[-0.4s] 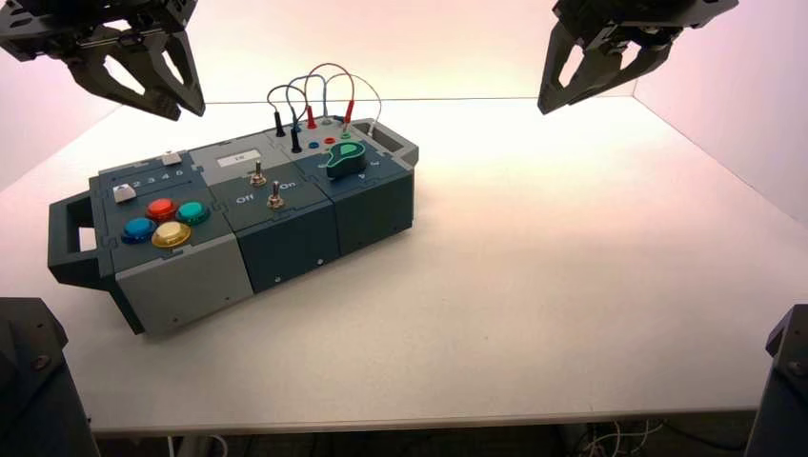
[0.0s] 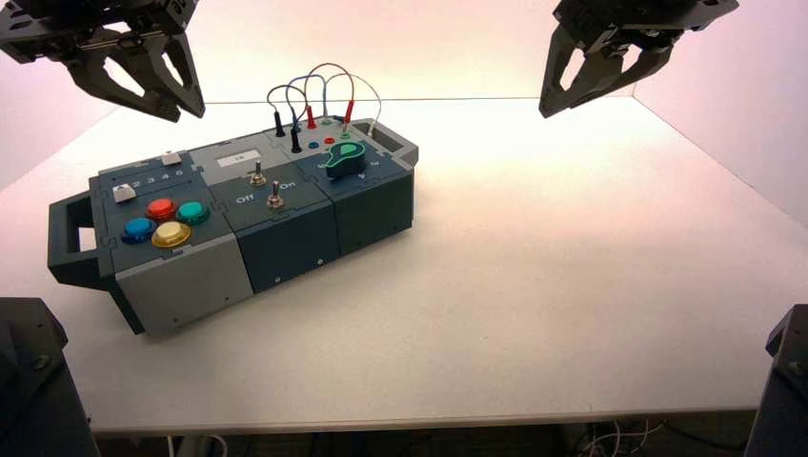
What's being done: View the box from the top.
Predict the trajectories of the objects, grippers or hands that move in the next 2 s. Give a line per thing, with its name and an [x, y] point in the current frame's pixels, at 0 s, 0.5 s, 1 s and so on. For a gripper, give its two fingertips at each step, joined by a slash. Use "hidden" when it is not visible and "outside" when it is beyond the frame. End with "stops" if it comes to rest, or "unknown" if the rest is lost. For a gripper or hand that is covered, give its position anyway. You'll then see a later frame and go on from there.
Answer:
robot's left gripper: [149, 110]/[204, 103] [137, 51]/[194, 40] [48, 41]/[112, 37] outside/[45, 53] outside/[42, 67]
robot's right gripper: [534, 104]/[591, 90] [531, 74]/[585, 58] [380, 23]/[430, 6] outside outside

